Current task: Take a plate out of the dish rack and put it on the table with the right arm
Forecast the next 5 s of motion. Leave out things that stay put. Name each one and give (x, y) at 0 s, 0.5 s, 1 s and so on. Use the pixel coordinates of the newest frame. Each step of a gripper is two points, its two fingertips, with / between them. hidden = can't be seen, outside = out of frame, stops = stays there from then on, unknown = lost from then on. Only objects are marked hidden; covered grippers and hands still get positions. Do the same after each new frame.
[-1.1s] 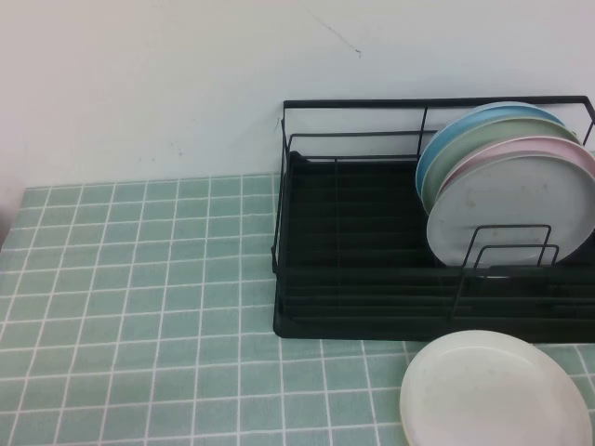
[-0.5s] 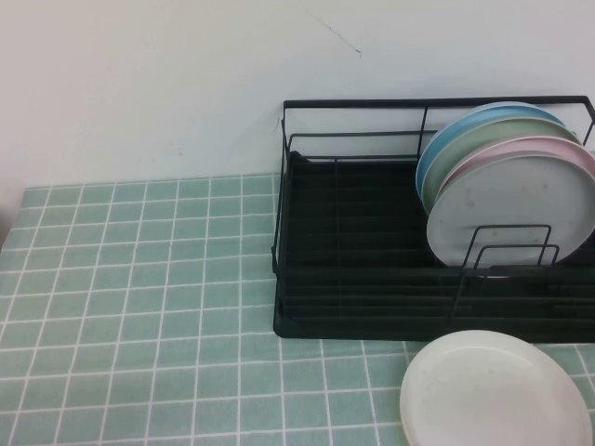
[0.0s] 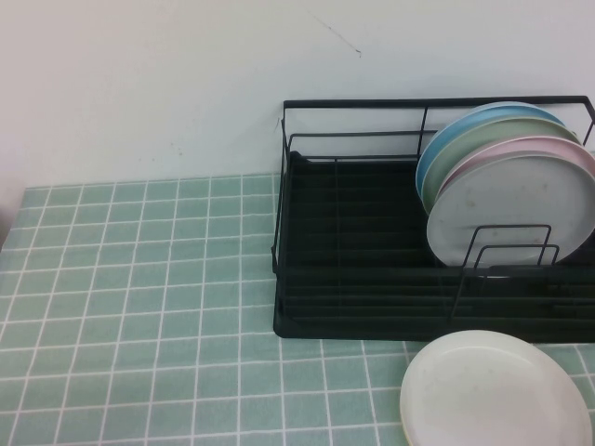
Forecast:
grey plate: (512, 214) (512, 214) (512, 214) (512, 214) (512, 214) (512, 214) (512, 210) (511, 191) (510, 172) (560, 238) (524, 345)
robot's right gripper: outside outside outside outside (577, 174)/outside (556, 185)/(577, 159) (555, 182)/(575, 157) (559, 174)/(566, 165) (587, 125)/(590, 120) outside outside

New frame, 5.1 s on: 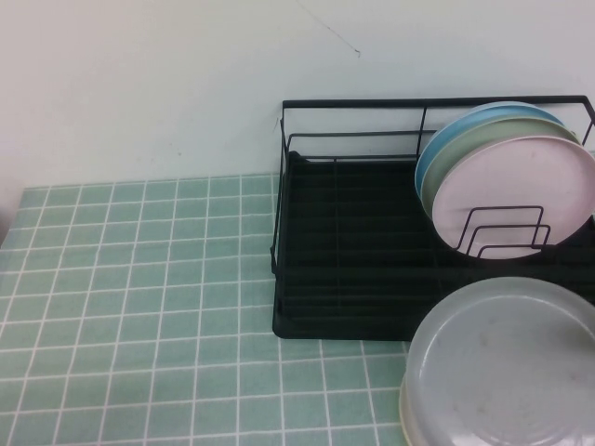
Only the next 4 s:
grey plate: (512, 369) (496, 384) (499, 397) (495, 401) stops
robot's right gripper: outside (575, 386)/(579, 386) (579, 405)/outside outside outside outside outside stops

